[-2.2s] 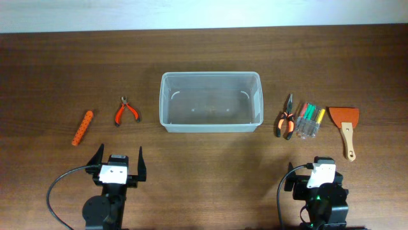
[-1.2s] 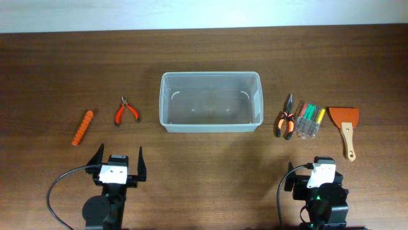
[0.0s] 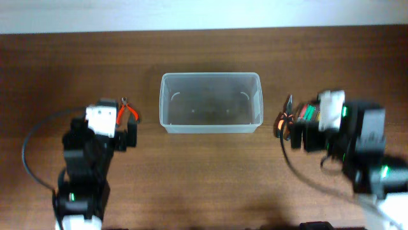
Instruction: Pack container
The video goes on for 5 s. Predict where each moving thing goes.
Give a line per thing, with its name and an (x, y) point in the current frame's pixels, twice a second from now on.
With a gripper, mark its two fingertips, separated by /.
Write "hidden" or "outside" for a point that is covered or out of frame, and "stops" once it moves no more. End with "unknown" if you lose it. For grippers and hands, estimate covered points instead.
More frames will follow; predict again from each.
orange scraper with wooden handle: hidden (346, 128) (346, 128) (346, 128) (346, 128) (346, 128) (346, 128) (345, 127) (345, 126) (345, 126) (353, 112)
robot's right gripper: (289, 123)/(325, 117) (327, 91)/(363, 94) (355, 115)/(385, 125) (345, 126)/(370, 132) (336, 123)/(360, 125) (335, 128)/(358, 131) (334, 129)/(352, 132) (337, 128)/(349, 130) (338, 129)/(347, 132) (336, 128)/(349, 133) (339, 132)/(346, 135)

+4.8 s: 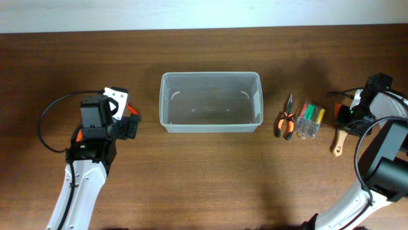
orange scraper with wooden handle: (345, 126) (364, 91) (291, 89) (215, 94) (222, 98) stops
clear pack of coloured screwdrivers: (310, 120) (310, 120) (310, 120) (310, 120) (310, 120) (310, 120) (310, 120) (311, 120) (313, 120) (277, 61) (206, 84)
robot's right gripper: (339, 129)/(346, 132) (359, 97)/(367, 99) (247, 54)/(252, 49) (218, 95)/(219, 89) (222, 96)/(225, 82) (293, 61)/(311, 63) (299, 97)/(322, 109) (300, 117)/(322, 129) (304, 120)/(320, 129) (280, 48)/(295, 50) (193, 96)/(197, 83)

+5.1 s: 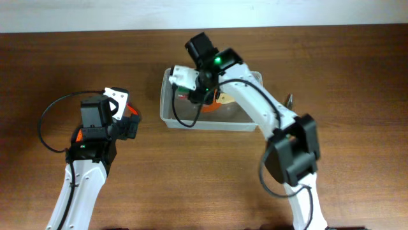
orange and black long-nose pliers: (286, 119) (286, 119) (286, 119) (286, 119) (287, 119) (286, 119) (285, 119) (285, 102) (271, 72) (211, 94) (197, 109)
robot's right gripper: (193, 101)/(196, 88) (188, 101)/(190, 78) (213, 67)/(230, 42) (304, 87)/(328, 93) (288, 122)/(306, 127) (283, 124)/(298, 125) (285, 124)/(292, 124) (288, 124)/(290, 124) (270, 58)/(270, 58) (217, 87)/(217, 86) (196, 103)/(196, 103)

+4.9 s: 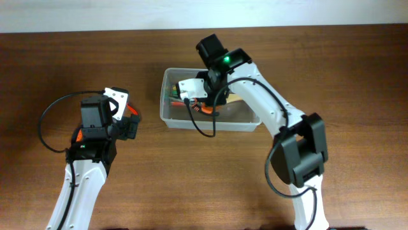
orange and black long-nose pliers: (198, 107) (193, 115) stops
small red-handled cutters: (126, 111) (126, 111) (126, 111) (126, 111) (126, 111) (126, 111) (126, 111) (126, 111) (125, 111) (122, 112) (118, 107)
robot's left gripper: (97, 110)/(130, 116) (97, 110)/(130, 116) (97, 109)/(130, 116) (112, 109)/(143, 116) (109, 115)/(139, 113) (114, 117)/(141, 110) (123, 120)/(144, 108) (125, 120)/(143, 110) (129, 117)/(136, 112) (125, 119)/(133, 115) (127, 118)/(128, 118)
robot's right gripper: (199, 101)/(199, 101) (193, 115)/(188, 99) (259, 40)/(288, 20) (335, 63)/(363, 76) (324, 83)/(350, 97) (325, 81)/(350, 95) stops

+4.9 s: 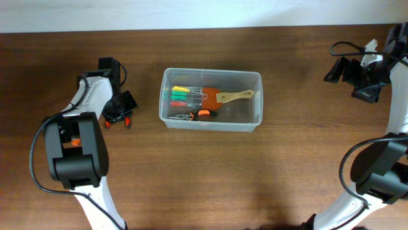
small red-handled cutters: (119, 114) (117, 77) hidden hidden (235, 113) stops
orange bit holder strip: (82, 128) (82, 128) (82, 128) (82, 128) (82, 128) (82, 128) (83, 128) (84, 128) (96, 122) (150, 89) (213, 93)
robot's left gripper: (127, 118)/(128, 118) (126, 79)/(127, 79) (192, 56)/(192, 57) (228, 105)/(227, 106) (231, 93)/(235, 118) (186, 42)/(210, 67) (64, 95)/(96, 100) (78, 127)/(98, 132) (90, 127)/(97, 128) (105, 81)/(107, 82) (226, 95)/(226, 98)

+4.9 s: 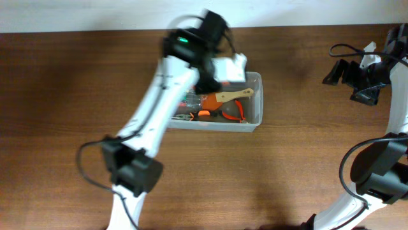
orange bit holder strip: (210, 85) (222, 123) stops
robot's left gripper: (213, 80)/(213, 83) (231, 102)/(230, 127) (154, 13)/(187, 40) (31, 57)/(76, 61) (31, 57)/(76, 61) (31, 57)/(76, 61) (31, 57)/(76, 61) (32, 57)/(76, 61) (32, 57)/(76, 61) (32, 57)/(76, 61) (20, 17)/(84, 29)
robot's right gripper: (324, 81)/(349, 96) (324, 82)/(349, 97) (318, 73)/(346, 83) (312, 32)/(360, 17) (318, 69)/(368, 53) (332, 89)/(387, 73) (296, 157)/(336, 148) (281, 169)/(312, 163) (278, 172)/(309, 166) stops

